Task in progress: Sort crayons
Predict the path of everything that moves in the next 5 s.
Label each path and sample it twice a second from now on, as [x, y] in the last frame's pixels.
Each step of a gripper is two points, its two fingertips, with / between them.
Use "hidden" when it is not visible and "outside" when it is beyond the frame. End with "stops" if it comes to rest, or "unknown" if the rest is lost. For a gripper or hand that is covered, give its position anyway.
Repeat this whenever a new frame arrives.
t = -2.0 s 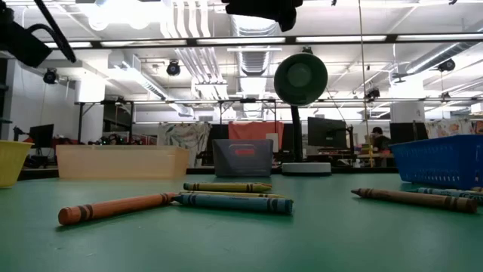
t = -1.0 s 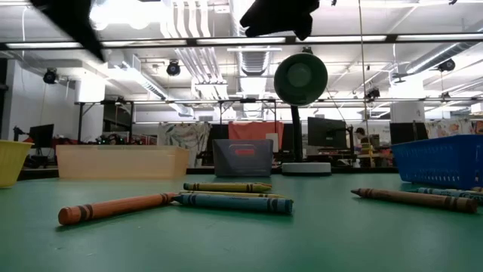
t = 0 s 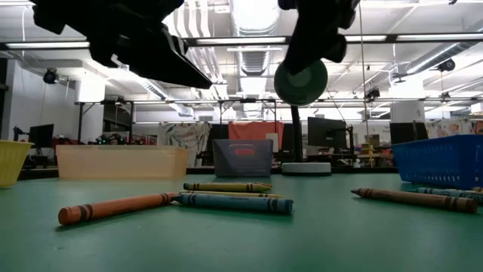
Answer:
reddish-brown crayon: [243, 185] [243, 185] [243, 185] [243, 185] [243, 185] [243, 185] [237, 161] [229, 131] [229, 66] [271, 83] [362, 100]
yellow crayon: [227, 187] [227, 187] [227, 187] [227, 187] [227, 187] [216, 190] [206, 192] [195, 193] stops
robot's left gripper: [208, 84]/[207, 84] [195, 33]/[194, 32] [176, 24]/[175, 22] [177, 26]/[176, 25] [178, 24]/[177, 23] [178, 23]/[177, 22] [176, 30]/[175, 28] [173, 33]/[170, 28] [173, 31]/[171, 24] [176, 21]/[174, 14] [176, 22]/[175, 15]
robot's right gripper: [289, 65]/[292, 72] [239, 138]/[241, 138] [227, 165]/[230, 163] [230, 172]/[233, 170] [230, 176]/[233, 174] [238, 185]/[241, 182] [244, 187]/[244, 186] [227, 132]/[227, 132] [229, 68]/[229, 68] [260, 81]/[260, 81] [351, 106]/[352, 107]

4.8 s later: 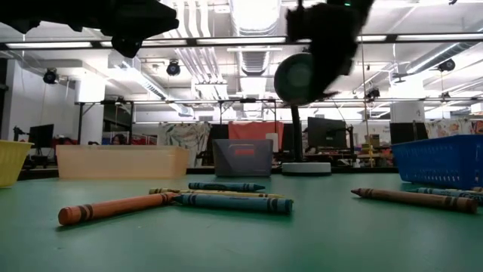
reddish-brown crayon: [315, 98] [432, 103] hidden hidden hidden hidden hidden hidden hidden hidden hidden
robot's left gripper: [176, 22]/[175, 15] [176, 22]/[175, 15] [177, 22]/[175, 16] [176, 23]/[175, 17] [176, 37]/[175, 29] [194, 52]/[194, 45] [214, 59]/[215, 53] [226, 81]/[228, 75] [226, 145]/[225, 145] [221, 166]/[220, 169] [225, 187]/[224, 191]
robot's right gripper: [309, 98]/[309, 98] [429, 104]/[428, 104] [479, 129]/[479, 128] [414, 113]/[415, 111] [319, 84]/[318, 85] [302, 79]/[301, 80] [315, 66]/[314, 67] [325, 75]/[324, 76] stops

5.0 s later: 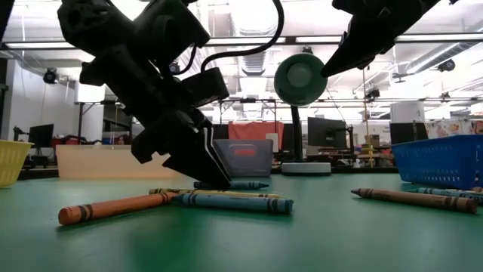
blue crayon: [231, 185] [198, 156] [44, 102] hidden hidden hidden hidden hidden hidden hidden hidden
robot's left gripper: [225, 187]/[224, 191] [212, 168]/[212, 168] [42, 103]/[42, 103] outside outside outside outside outside outside outside outside
robot's right gripper: [323, 72]/[322, 74] [322, 71]/[322, 73] [321, 68]/[320, 70] [318, 64]/[317, 66] [317, 63]/[316, 65] [324, 54]/[323, 59] [347, 31]/[347, 40] outside outside outside outside

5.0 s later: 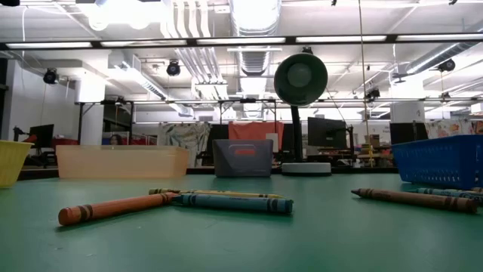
dark crayon: hidden hidden hidden hidden hidden [236, 43] [235, 66] [233, 94] hidden hidden hidden
robot's left gripper: outside outside outside [14, 61]/[7, 54] [110, 7]/outside [130, 20]/[126, 16] [127, 18]/[123, 15] [152, 39]/[150, 36] [161, 35]/[160, 32] [161, 40]/[161, 36] [172, 49]/[172, 44]
robot's right gripper: outside outside outside outside [429, 19]/[429, 20] [237, 30]/[237, 30] [235, 45]/[235, 45] [231, 87]/[231, 87] [230, 94]/[233, 95] [224, 88]/[230, 89] [217, 56]/[221, 57]

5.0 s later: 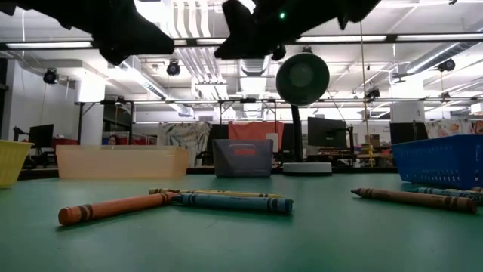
yellow crayon: [195, 193] [195, 193] [195, 193] [195, 193] [195, 193] [195, 193] [195, 193] [195, 193] [202, 193] [212, 191] [211, 187]
robot's left gripper: [172, 49]/[172, 44] [184, 55]/[184, 49] [193, 73]/[193, 69] [178, 69]/[174, 64] [168, 69]/[162, 63] [172, 120]/[156, 119] [175, 174]/[160, 184] [176, 182]/[163, 192] [182, 190]/[173, 197] [180, 193]/[177, 195] [180, 185]/[180, 185]
robot's right gripper: [217, 56]/[221, 57] [233, 36]/[236, 38] outside outside outside outside/[481, 73] [468, 68]/[465, 75] [459, 70]/[456, 77] [449, 72]/[447, 78] [442, 70]/[440, 76] [426, 71]/[424, 77]

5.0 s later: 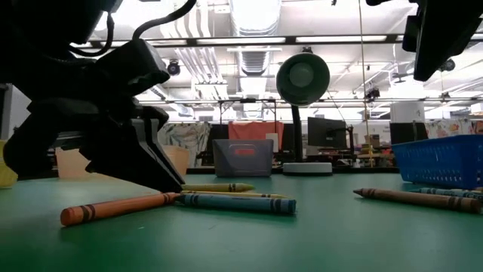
yellow crayon: [211, 187] [194, 105] [138, 111] [125, 137] hidden hidden hidden hidden hidden hidden hidden
robot's left gripper: [180, 185]/[180, 185] [173, 106]/[173, 106] [130, 109]/[130, 109] [113, 136]/[113, 136] [110, 139]/[112, 141] [134, 120]/[136, 121] [176, 40]/[177, 37] [177, 34]/[177, 30] stops
robot's right gripper: [426, 71]/[424, 77] [378, 65]/[376, 69] [289, 53]/[290, 55] [274, 73]/[275, 73] [275, 77]/[276, 78] [269, 61]/[271, 66] [360, 54]/[364, 63] [394, 104]/[395, 108] [360, 127]/[366, 130] [382, 207]/[386, 199] [369, 212]/[370, 212]

